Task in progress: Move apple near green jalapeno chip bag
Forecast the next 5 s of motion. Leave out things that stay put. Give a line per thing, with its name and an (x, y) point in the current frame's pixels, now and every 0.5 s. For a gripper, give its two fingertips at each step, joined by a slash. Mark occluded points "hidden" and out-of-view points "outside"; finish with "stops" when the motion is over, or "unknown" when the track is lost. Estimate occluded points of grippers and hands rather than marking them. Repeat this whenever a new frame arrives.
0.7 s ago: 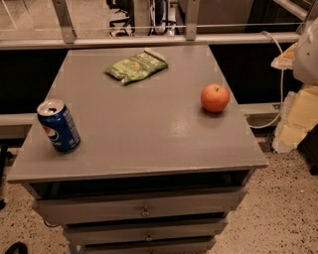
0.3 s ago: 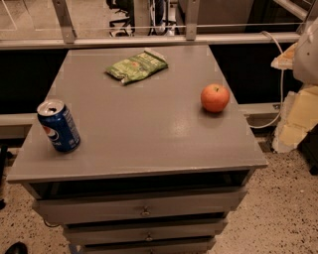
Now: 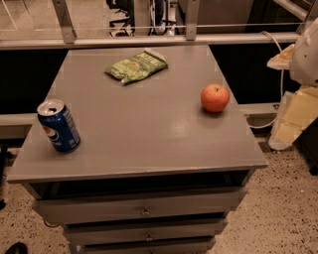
red apple: (215, 98) (215, 98) (215, 98) (215, 98) (215, 98) (216, 91) (217, 79) (213, 77) (200, 74) (185, 62) (178, 61)
robot gripper: (275, 145)/(268, 64) (253, 134)/(254, 66) (231, 124)/(241, 68) (215, 117)/(232, 70) (208, 112)/(228, 76) (207, 101)/(218, 80) (208, 89)/(219, 68) (204, 87)/(217, 66) (192, 83)/(206, 62) (177, 72)/(189, 52) (171, 71)/(182, 52)

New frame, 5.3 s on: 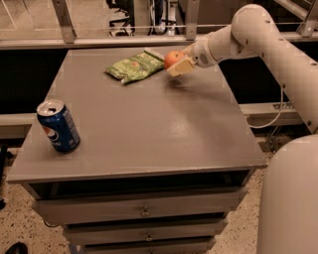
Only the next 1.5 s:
red apple: (175, 62) (171, 62) (169, 65) (168, 65)
robot gripper: (169, 72)/(179, 53) (164, 72)/(175, 53) (162, 74)/(173, 56) (162, 80)/(180, 50)

